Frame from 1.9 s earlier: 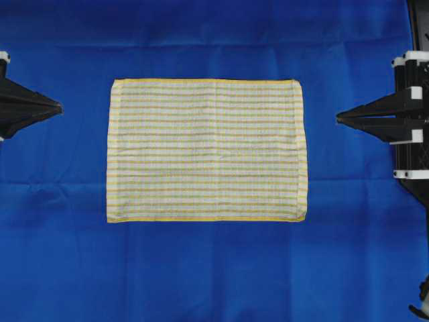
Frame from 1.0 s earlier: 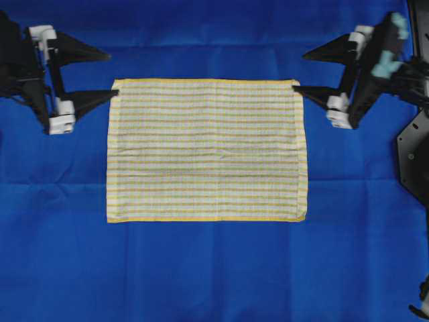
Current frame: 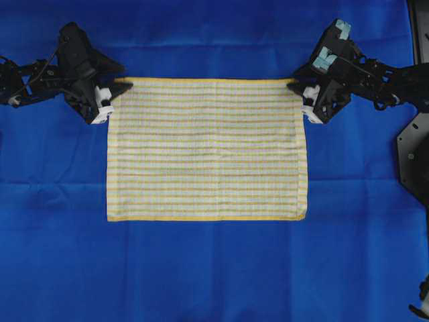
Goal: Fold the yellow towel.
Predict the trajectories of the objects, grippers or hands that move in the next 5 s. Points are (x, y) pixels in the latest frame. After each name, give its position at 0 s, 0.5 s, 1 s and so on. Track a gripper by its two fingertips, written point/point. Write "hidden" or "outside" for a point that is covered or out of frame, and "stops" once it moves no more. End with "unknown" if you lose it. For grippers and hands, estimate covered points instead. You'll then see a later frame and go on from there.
yellow striped towel: (206, 149) (207, 147) (207, 144) (207, 153) (207, 172) (206, 178) stops
robot's left gripper: (121, 70)/(129, 87) (125, 78)/(126, 81) (123, 72)/(124, 75) (120, 95)/(121, 99) (115, 159)/(115, 163) (114, 185)/(113, 188) (117, 187)/(116, 191) (119, 172)/(113, 210) (119, 126)/(121, 160) (116, 122)/(120, 155) (119, 137)/(121, 151)
robot's right gripper: (289, 86)/(301, 71) (292, 83)/(295, 78) (297, 73)/(300, 69) (299, 94)/(302, 88) (305, 155)/(306, 148) (302, 189)/(303, 182) (303, 202)/(303, 195) (302, 218)/(303, 179) (295, 157)/(305, 125) (290, 158)/(303, 128) (296, 152)/(301, 142)

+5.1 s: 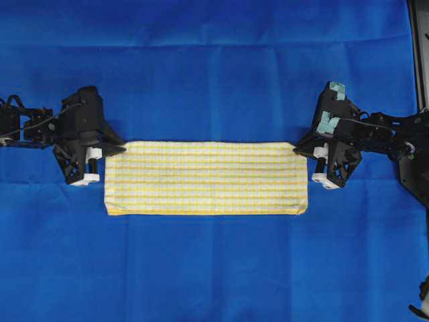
yellow striped towel: (206, 178) (206, 177) (206, 154) (205, 139) (204, 132) (220, 128) (239, 121) (254, 117) (268, 118) (255, 128) (233, 135)
robot's left gripper: (120, 144)/(120, 150) (122, 145)/(122, 148) (113, 136)/(113, 140) (94, 130)/(94, 134) (104, 158)/(104, 162) (151, 190)/(150, 194) (228, 209)/(228, 214) (262, 210)/(261, 215) (285, 211)/(284, 216) (246, 211)/(246, 215) (214, 216)/(214, 221)
robot's right gripper: (297, 150)/(299, 145) (295, 147)/(297, 143) (305, 140)/(306, 134) (314, 134)/(315, 129) (301, 95)/(303, 90) (286, 41)/(289, 36) (252, 13)/(256, 9) (250, 14)/(253, 9) (273, 18)/(277, 13) (239, 29)/(242, 25) (205, 39)/(208, 35)

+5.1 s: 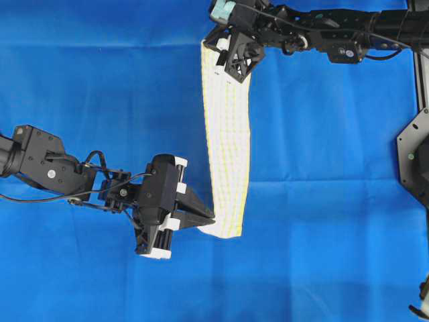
yellow striped towel: (228, 137) (217, 138) (212, 144) (212, 144) (212, 144) (212, 144) (212, 144) (212, 144) (212, 141) (212, 149) (212, 163)
robot's left gripper: (214, 216)/(213, 222) (210, 205)/(205, 233) (188, 158)/(186, 187) (179, 116)/(180, 145) (184, 82)/(188, 118) (183, 36)/(194, 67) (183, 38)/(195, 64) (187, 49)/(189, 53) (186, 50)/(188, 53) (188, 45)/(189, 49) (178, 100)/(178, 104)
robot's right gripper: (205, 42)/(207, 37) (194, 67)/(208, 37) (222, 69)/(234, 38) (256, 82)/(268, 50) (249, 66)/(263, 36) (237, 53)/(255, 26) (234, 61)/(254, 37) (235, 57)/(238, 52) (236, 54)/(240, 49) (237, 48)/(241, 43) (238, 102)/(241, 96)

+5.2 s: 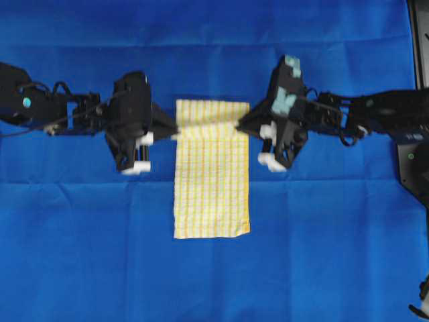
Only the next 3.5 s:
yellow striped towel: (212, 168) (212, 180) (212, 187) stops
robot's left gripper: (177, 127)/(177, 131) (177, 186)/(176, 190) (178, 204)/(177, 208) (178, 208)/(176, 220) (151, 196)/(144, 221) (92, 174)/(83, 202) (57, 155)/(49, 183) unknown
robot's right gripper: (239, 128)/(242, 122) (242, 187)/(243, 180) (242, 203)/(243, 196) (241, 217)/(242, 206) (260, 227)/(259, 188) (313, 191)/(307, 148) (345, 171)/(340, 129) unknown

